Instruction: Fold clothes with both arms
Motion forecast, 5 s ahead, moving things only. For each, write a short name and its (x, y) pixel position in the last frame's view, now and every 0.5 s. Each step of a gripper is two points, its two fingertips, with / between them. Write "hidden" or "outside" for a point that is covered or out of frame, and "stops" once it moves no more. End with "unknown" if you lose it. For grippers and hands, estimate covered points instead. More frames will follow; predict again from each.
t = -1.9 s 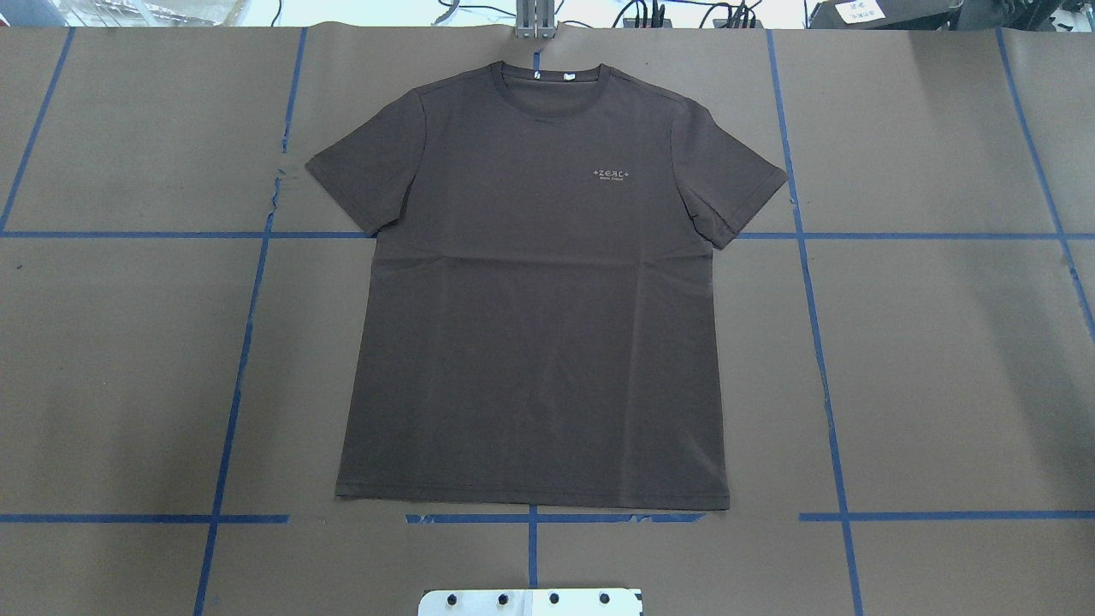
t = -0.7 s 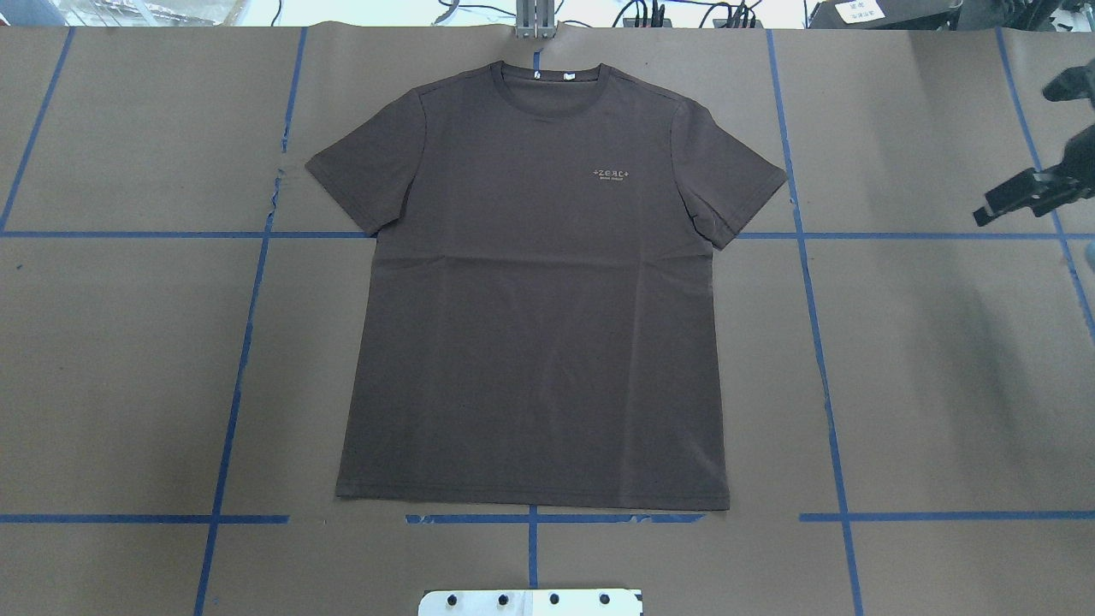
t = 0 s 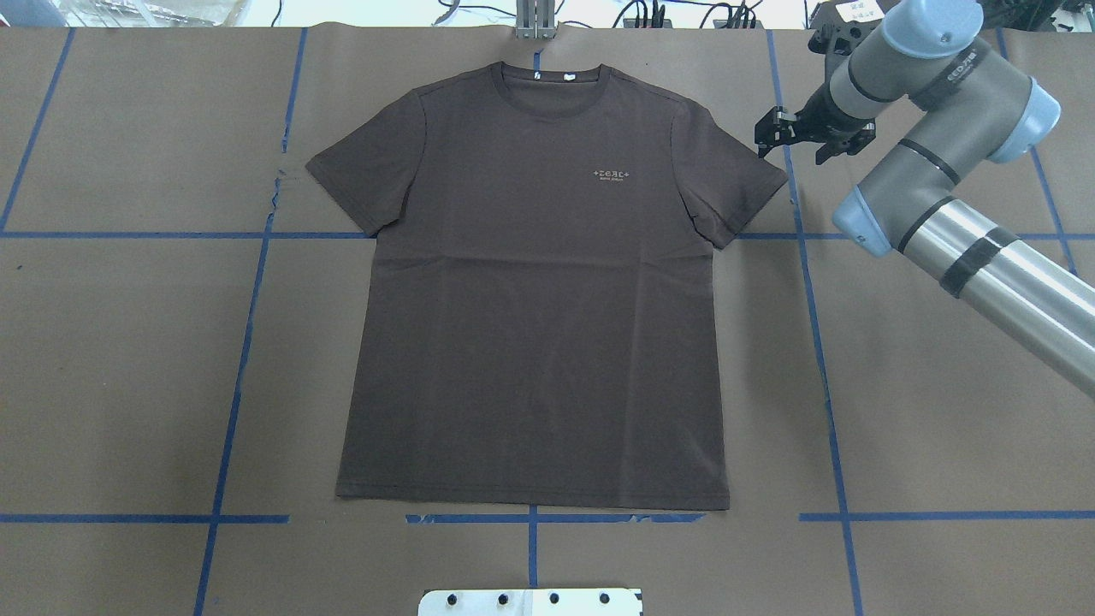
robot's right gripper: (764, 155)/(817, 161) (758, 161)/(806, 167) (762, 170)/(795, 174) (776, 173)/(776, 173) (772, 170)/(773, 171) (761, 169)/(794, 175) (765, 174)/(796, 179) (775, 177)/(784, 179) (752, 162)/(753, 162) (665, 164)/(666, 164) (632, 170)/(633, 171)

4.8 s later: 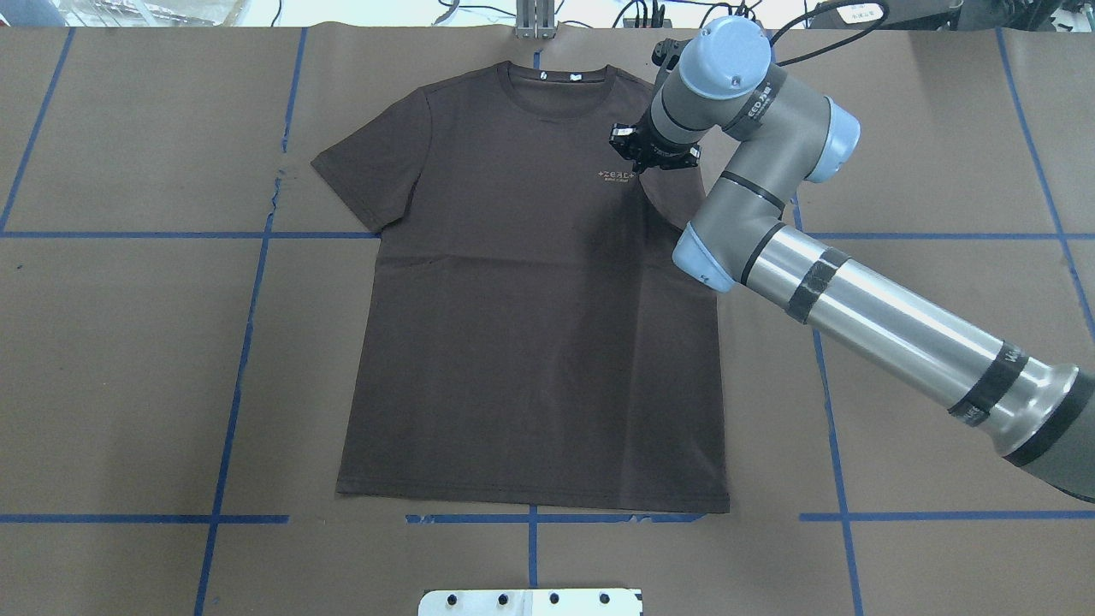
robot's left gripper: outside outside outside (135, 167)/(193, 162) (256, 159)/(308, 147) (301, 163)/(340, 155) (304, 162)/(336, 156) (321, 164)/(332, 162) (351, 147)/(352, 147) (415, 142)/(416, 142) (435, 146)/(436, 145)
robot's right gripper: (639, 169)/(640, 169) (631, 171)/(634, 172) (601, 164)/(646, 176) (619, 188)/(674, 206) (671, 213)/(728, 231) stops

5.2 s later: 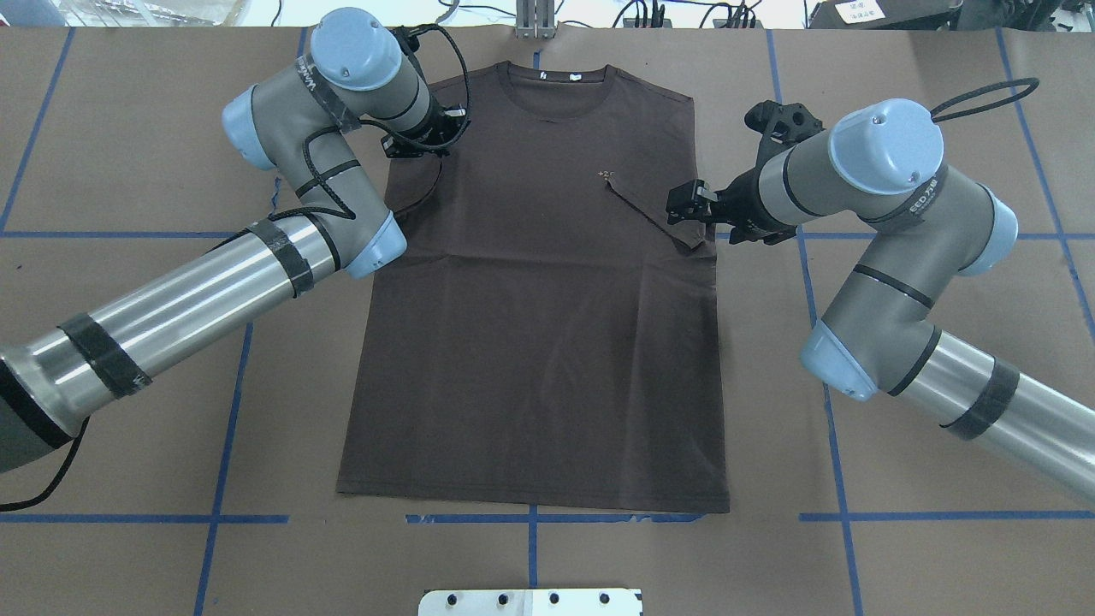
robot's left gripper: (442, 153)/(444, 153) (445, 158)/(474, 146) (433, 196)/(479, 174) (405, 224)/(452, 202) (404, 226)/(451, 204) (404, 227)/(451, 205) (402, 227)/(449, 205) (401, 241)/(449, 216) (385, 375)/(431, 349) (348, 466)/(391, 443) (324, 491)/(365, 468)
robot's right gripper: (672, 219)/(729, 237) (667, 219)/(724, 237) (664, 284)/(722, 310) (678, 422)/(733, 458) (702, 480)/(749, 518) (705, 486)/(746, 520) (713, 494)/(735, 513) (722, 501)/(723, 502) stops

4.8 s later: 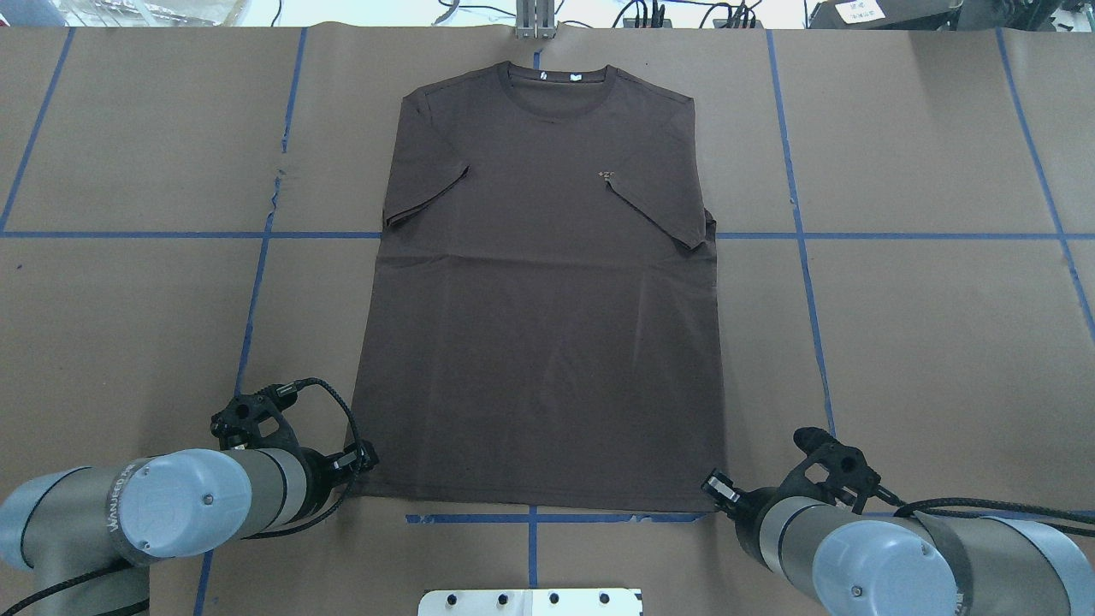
dark brown t-shirt: (541, 296) (541, 296) (542, 304) (545, 335) (546, 347) (543, 299) (539, 259) (538, 242) stops
robot's left gripper: (326, 487)/(368, 464) (326, 494)/(363, 474) (348, 490)/(349, 490) (362, 557)/(363, 556) (361, 584)/(362, 583) (367, 389)/(368, 389) (350, 231)/(351, 231) (359, 176)/(360, 176) (367, 176)/(368, 176) (366, 177)/(371, 175) (370, 182)/(391, 169)
robot's right gripper: (725, 502)/(727, 503) (726, 502)/(728, 503) (726, 502)/(727, 503) (748, 527)/(749, 529) (763, 529)/(765, 531) (731, 390)/(732, 391) (717, 228)/(718, 229) (697, 158)/(699, 159) (687, 151)/(688, 152) (671, 140)/(676, 144) (673, 169)/(698, 186)

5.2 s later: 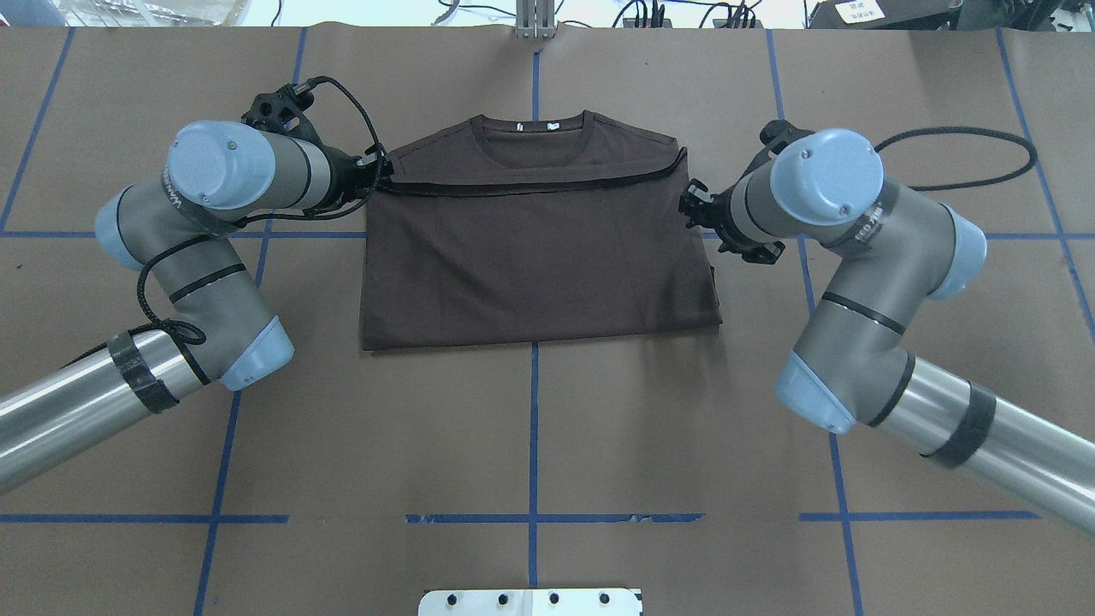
dark brown t-shirt: (536, 236) (536, 236) (536, 236) (536, 236) (537, 239) (551, 258) (577, 310) (616, 397) (623, 412) stops
robot's left gripper: (366, 192)/(388, 179) (368, 194)/(389, 180) (369, 192)/(391, 179) (370, 192)/(392, 178) (371, 189)/(392, 176) (373, 186)/(394, 172) (384, 184)/(405, 168) (390, 262)/(412, 244) (397, 372)/(424, 352) (405, 404)/(433, 385) (401, 405)/(428, 387)
robot's right gripper: (691, 222)/(720, 243) (691, 293)/(721, 317) (696, 306)/(726, 331) (706, 312)/(731, 333) (715, 323)/(716, 324) (724, 334)/(724, 335) (740, 486)/(740, 486) (738, 614)/outside (692, 508)/(760, 557) (696, 457)/(761, 508) (697, 456)/(761, 506)

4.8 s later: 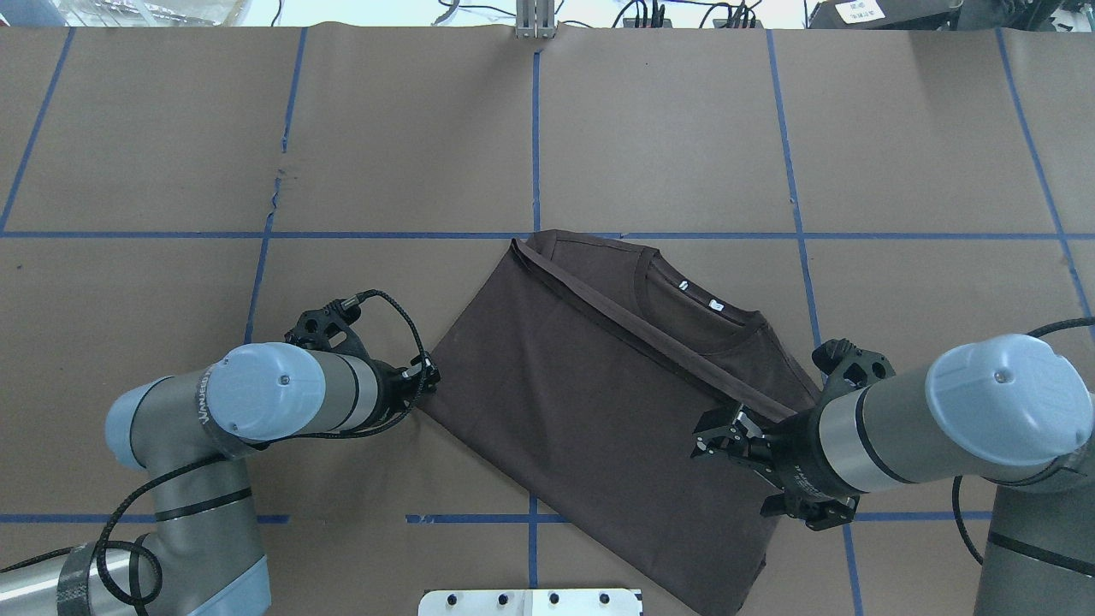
dark brown t-shirt: (623, 412) (623, 412) (616, 407) (608, 401) (548, 343) (487, 286) (481, 281) stops
robot's left gripper: (404, 404)/(431, 386) (399, 406)/(423, 390) (405, 396)/(407, 395) (390, 360)/(391, 359) (354, 250)/(354, 250) (370, 127)/(370, 126) (372, 123)/(389, 115) (326, 166)/(352, 152) (316, 176)/(341, 162) stops
robot's right gripper: (697, 456)/(761, 506) (696, 456)/(760, 507) (693, 457)/(757, 507) (689, 455)/(754, 506) (693, 440)/(757, 491) (696, 393)/(756, 447) (620, 325)/(674, 376) (544, 320)/(605, 347) (508, 364)/(572, 366) (521, 402)/(585, 396) (571, 424)/(635, 413)

